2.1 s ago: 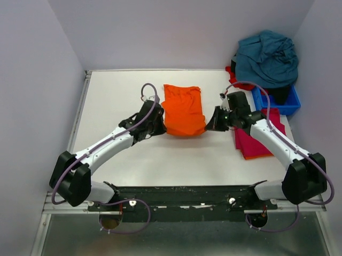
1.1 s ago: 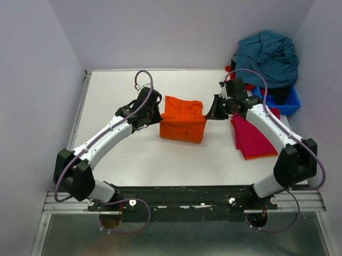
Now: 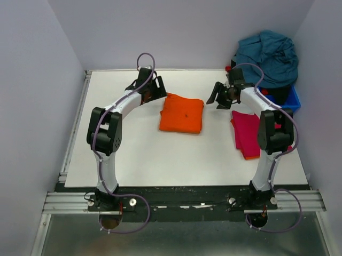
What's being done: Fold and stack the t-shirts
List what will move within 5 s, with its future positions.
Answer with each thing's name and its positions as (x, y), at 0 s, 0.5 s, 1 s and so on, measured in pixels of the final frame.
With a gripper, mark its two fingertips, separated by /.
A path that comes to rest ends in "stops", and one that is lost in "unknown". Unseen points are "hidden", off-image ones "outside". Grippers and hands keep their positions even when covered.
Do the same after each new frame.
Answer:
orange t-shirt: (182, 114) (182, 114) (182, 114) (182, 114) (183, 114) (190, 114) (196, 115) (201, 119) (204, 122) stops
robot's left gripper: (154, 99)/(167, 94) (159, 98)/(168, 96) (161, 102)/(169, 100) (163, 100)/(170, 98) (169, 99)/(169, 99) (168, 101)/(168, 101) (177, 94)/(177, 94) (186, 96)/(186, 96) (190, 104)/(203, 103) (171, 96)/(183, 95) (172, 110)/(182, 109)
robot's right gripper: (206, 103)/(216, 107) (202, 106)/(209, 110) (200, 102)/(205, 105) (198, 105)/(202, 107) (200, 106)/(200, 106) (206, 100)/(206, 100) (214, 103)/(214, 103) (217, 115)/(218, 115) (227, 122)/(235, 126) (209, 137)/(217, 139) (205, 141)/(209, 143)

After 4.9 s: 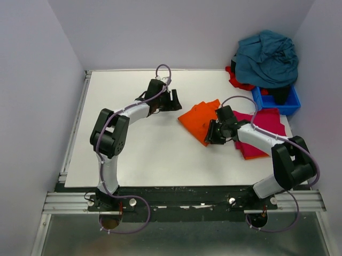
orange t-shirt: (203, 122) (203, 124) (204, 128) (204, 129) (204, 129) (204, 129) (202, 126) (195, 140) (191, 143) (191, 143) (191, 140)
robot's left gripper: (171, 108)/(182, 107) (174, 112)/(183, 111) (175, 129)/(184, 128) (183, 128)/(183, 128) (179, 126)/(187, 126) (182, 132)/(184, 132) (179, 126)/(179, 126) (166, 146)/(173, 146) (164, 121)/(177, 120) (178, 122)/(187, 121) (183, 120)/(186, 119)
robot's right gripper: (205, 141)/(211, 142) (209, 147)/(209, 147) (213, 152)/(213, 152) (213, 153)/(213, 153) (213, 149)/(213, 149) (213, 150)/(213, 150) (212, 143)/(212, 143) (209, 164)/(221, 167) (212, 149)/(223, 154) (213, 143)/(219, 146) (208, 131)/(214, 133)

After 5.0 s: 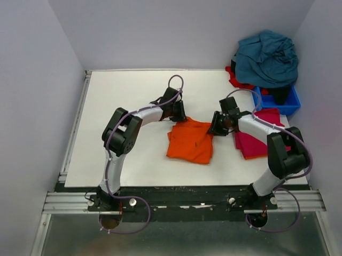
orange t-shirt: (191, 140) (189, 134) (189, 134) (189, 134) (189, 134) (189, 134) (188, 132) (189, 127) (190, 124) stops
robot's left gripper: (183, 120)/(186, 119) (171, 115)/(177, 114) (167, 111)/(176, 110) (164, 124)/(173, 122) (167, 125)/(174, 123) (170, 123)/(170, 123) (169, 115)/(169, 115) (170, 108)/(170, 108) (168, 102)/(179, 99) (166, 104)/(176, 101) (167, 111)/(177, 108)
robot's right gripper: (208, 132)/(214, 134) (208, 123)/(216, 125) (203, 115)/(210, 116) (202, 119)/(208, 121) (203, 120)/(206, 120) (204, 120)/(204, 120) (206, 115)/(206, 115) (207, 111)/(207, 111) (203, 104)/(212, 107) (204, 108)/(214, 111) (204, 111)/(212, 115)

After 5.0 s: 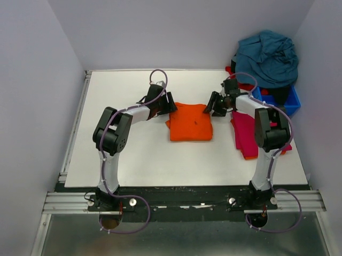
orange t-shirt: (191, 122) (191, 122) (191, 121) (190, 123) (191, 121) (210, 116) (240, 127) (263, 138) (268, 139) (267, 138) (265, 133)
robot's left gripper: (167, 111)/(177, 108) (168, 109)/(176, 107) (175, 108)/(175, 108) (173, 108)/(173, 108) (174, 105)/(174, 105) (190, 106)/(190, 106) (223, 122)/(223, 122) (246, 137)/(246, 137) (257, 134)/(257, 134) (255, 126)/(255, 126) (249, 115)/(249, 115)
robot's right gripper: (204, 111)/(212, 115) (202, 109)/(209, 112) (200, 109)/(204, 110) (203, 110)/(203, 110) (207, 108)/(207, 108) (228, 103)/(228, 103) (263, 113)/(263, 113) (287, 122)/(287, 122) (293, 125)/(293, 125) (293, 125)/(293, 125) (288, 118)/(288, 118)

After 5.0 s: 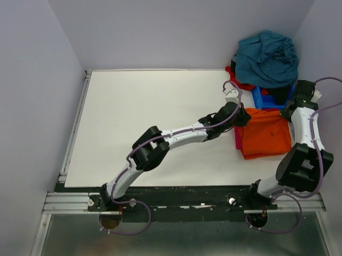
robot's left gripper: (249, 115)/(249, 115) (231, 112)/(245, 111) (243, 109)/(243, 109) (253, 118)/(253, 118) (244, 125)/(244, 125) (252, 126)/(252, 126) (250, 149)/(250, 149) (239, 151)/(239, 151) (179, 120)/(195, 124) (146, 123)/(164, 122) (139, 127)/(157, 126)
robot's right gripper: (288, 118)/(288, 118) (278, 107)/(287, 114) (286, 120)/(286, 120) (283, 139)/(283, 139) (285, 142)/(285, 142) (284, 118)/(284, 118) (278, 116)/(278, 116) (278, 113)/(278, 113) (223, 104)/(239, 109) (213, 118)/(228, 118) (212, 125)/(225, 125)

